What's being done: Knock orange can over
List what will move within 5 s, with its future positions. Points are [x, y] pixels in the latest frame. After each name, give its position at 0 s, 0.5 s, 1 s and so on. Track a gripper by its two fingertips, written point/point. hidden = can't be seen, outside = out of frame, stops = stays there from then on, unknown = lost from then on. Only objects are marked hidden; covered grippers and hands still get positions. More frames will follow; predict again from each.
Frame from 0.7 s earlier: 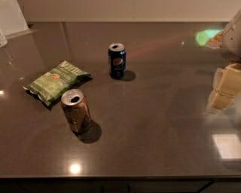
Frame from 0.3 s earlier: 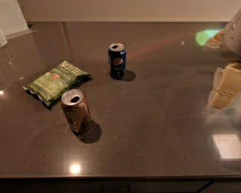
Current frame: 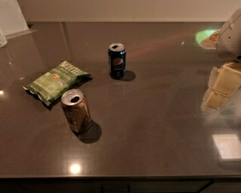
orange soda can: [76, 111] [76, 111] [76, 111] [76, 111] [76, 111] [76, 111] [76, 111] [82, 108] [98, 97] [115, 89] [135, 90]
robot gripper: [203, 109]/[201, 45] [173, 114]/[171, 49] [145, 118]/[145, 54] [117, 122]/[121, 59] [90, 126]/[97, 63] [76, 132]/[85, 69] [69, 126]/[76, 79] [72, 114]/[76, 85] [89, 103]/[92, 75] [107, 96]/[108, 70] [129, 97]/[126, 72]

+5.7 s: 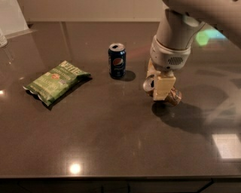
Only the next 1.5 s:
orange soda can: [162, 90] [166, 91] [159, 94] [151, 96]
robot gripper: [158, 99]/[150, 75] [161, 101]/[152, 77] [167, 107]/[149, 72] [171, 113]/[145, 65]

